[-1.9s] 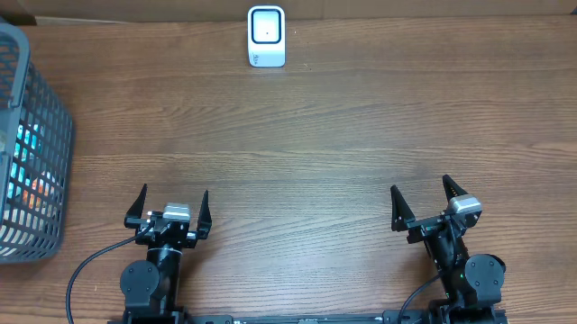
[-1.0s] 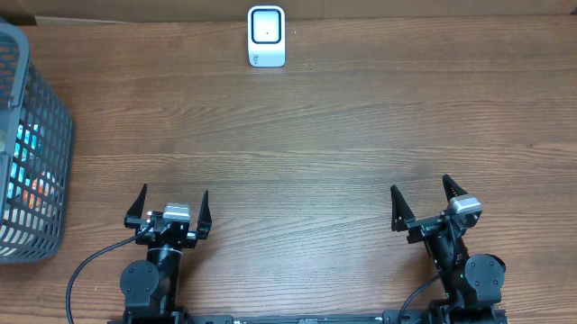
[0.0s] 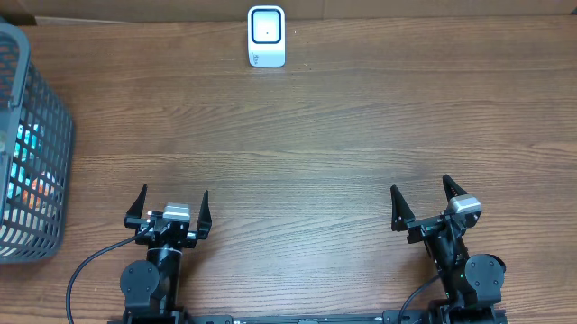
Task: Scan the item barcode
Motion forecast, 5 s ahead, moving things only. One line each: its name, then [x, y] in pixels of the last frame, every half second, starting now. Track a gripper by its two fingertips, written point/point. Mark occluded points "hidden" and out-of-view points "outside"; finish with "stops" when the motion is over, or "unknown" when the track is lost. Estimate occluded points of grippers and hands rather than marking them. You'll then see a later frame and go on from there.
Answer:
robot's left gripper: [146, 187]/[197, 192] [146, 187]/[197, 192] [148, 186]/[199, 193] [148, 183]/[201, 190] [151, 120]/[207, 136] [159, 78]/[210, 82] outside/[1, 64] outside outside outside outside/[14, 166]

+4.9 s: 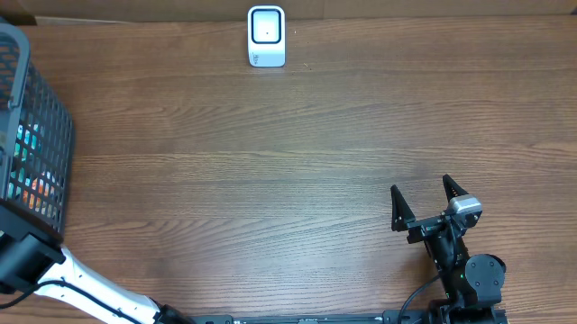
teal wipes pouch: [13, 180] [11, 181] [2, 146] hidden hidden [237, 101] [280, 150] [291, 159] stops
robot's left gripper: outside/[10, 165] [6, 173]/[6, 173] outside outside [137, 20]/[137, 20] [255, 107]/[255, 107] [292, 154]/[293, 154] [273, 152]/[315, 152] [200, 77]/[246, 65] outside/[8, 52] outside

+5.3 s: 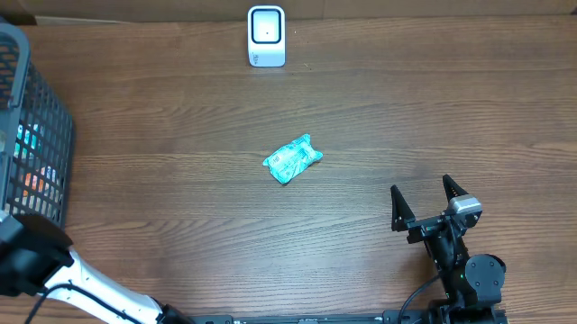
teal tissue pack: [26, 141] [26, 141] [26, 141] [26, 141] [26, 141] [26, 141] [24, 144] [20, 137] [19, 99] [109, 55] [232, 124]
robot's left gripper: outside outside [5, 139]/[31, 121] [4, 141]/[33, 125] [1, 136]/[29, 122] [0, 136]/[27, 122] [15, 144]/[36, 133] [30, 145]/[31, 145] outside [114, 61]/[114, 60] [251, 134]/[251, 134]

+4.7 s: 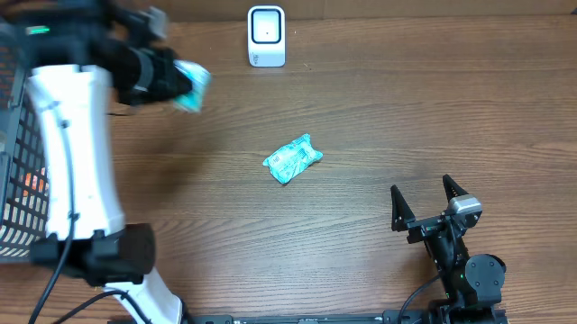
teal tissue pack: [189, 86] [260, 149] [255, 154] stops
orange tissue pack: [39, 181] [39, 181] [39, 181] [39, 181] [39, 181] [39, 181] [39, 181] [39, 181] [41, 183] hidden [56, 77]
robot's left gripper: [190, 91]/[191, 91] [255, 147]/[255, 147] [236, 155]/[267, 152] [133, 88]/[184, 70] outside outside outside/[10, 162] [17, 198]/[38, 169] [32, 182]/[32, 182] outside outside

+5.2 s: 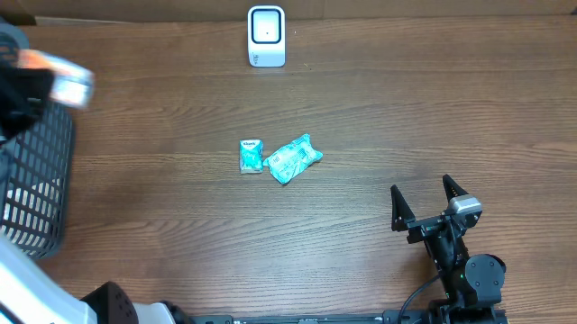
orange tissue pack: [56, 77] [200, 117] [217, 155] [221, 163] stops
robot's left gripper: [46, 83]/[47, 83] [194, 114]/[194, 114] [211, 148]/[211, 148] [199, 153]/[235, 159] [177, 71]/[225, 69] [119, 52]/[184, 49] outside outside outside outside outside

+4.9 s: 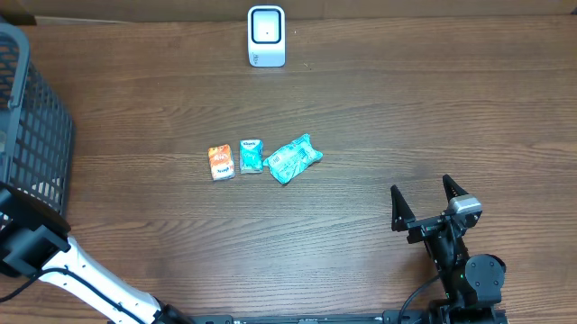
jar with green lid: [1, 141] [1, 141] [1, 141] [0, 127] hidden hidden [107, 63] [194, 89] [271, 114] [323, 129] [342, 141]
robot's left gripper: outside outside outside outside outside outside [99, 67]/[126, 55] [208, 83]/[231, 80] [258, 106]/[279, 107] [317, 110]/[337, 117] [334, 126]/[353, 136]

